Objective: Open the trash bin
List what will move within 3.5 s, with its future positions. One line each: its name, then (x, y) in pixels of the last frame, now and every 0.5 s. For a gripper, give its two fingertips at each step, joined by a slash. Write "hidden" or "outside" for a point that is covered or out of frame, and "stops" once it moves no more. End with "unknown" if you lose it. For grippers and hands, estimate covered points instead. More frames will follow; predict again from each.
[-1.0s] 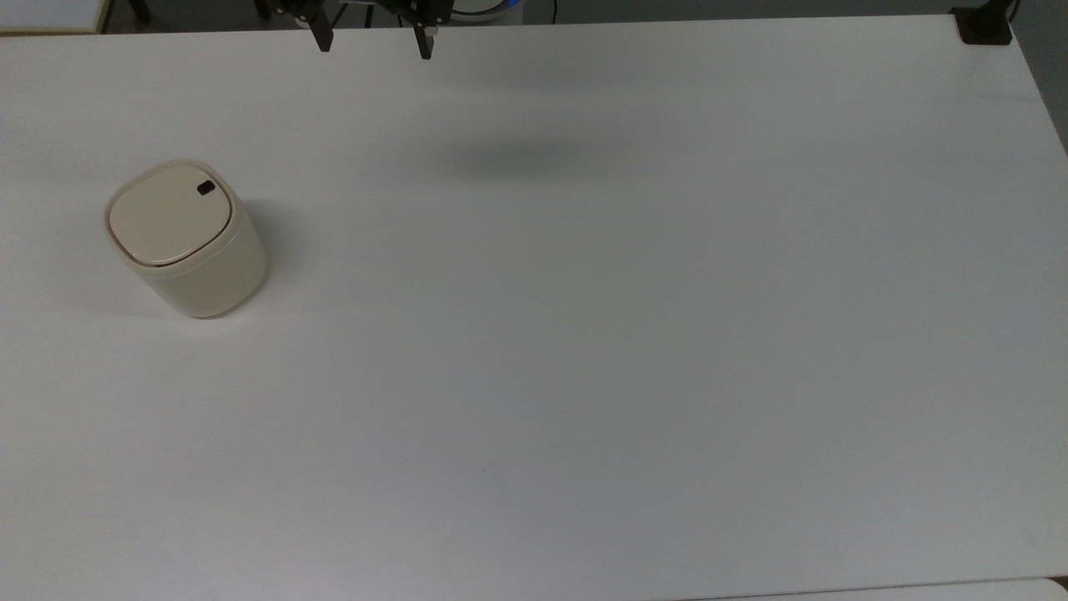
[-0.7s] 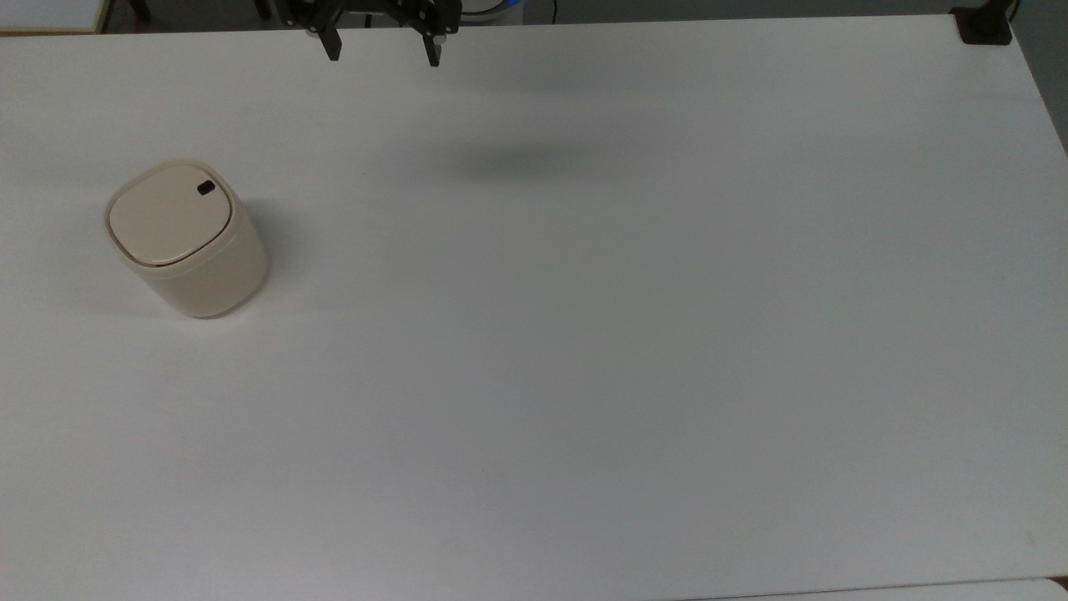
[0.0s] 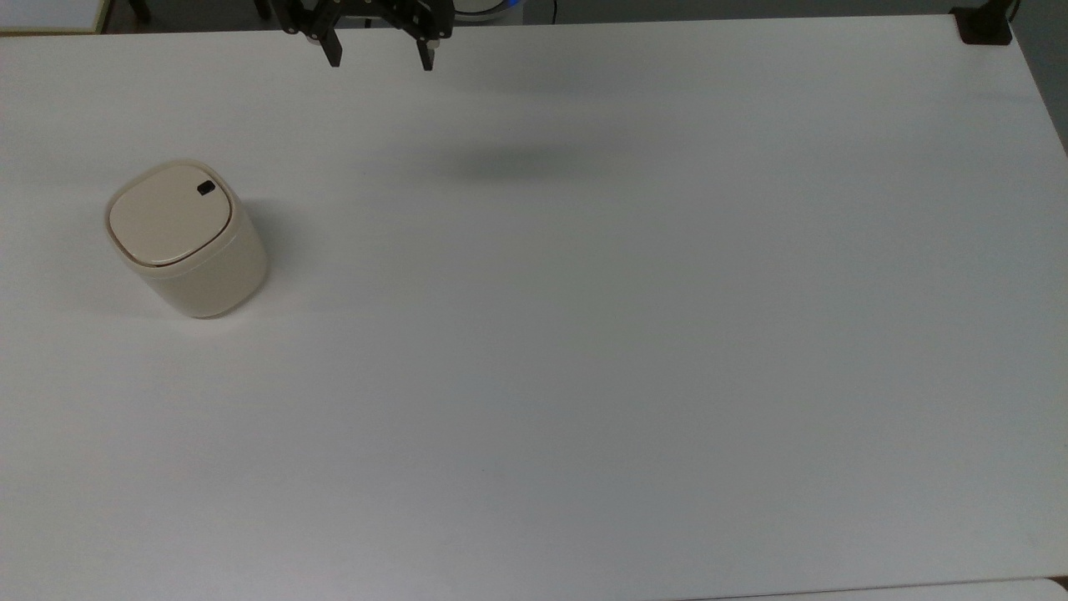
gripper: (340, 63)/(423, 66) (322, 73)/(333, 74) (211, 118)/(213, 119) (169, 175)/(170, 176) (179, 198)/(180, 198) (174, 202)/(176, 203) (197, 99)/(244, 116) (351, 94)/(440, 101)

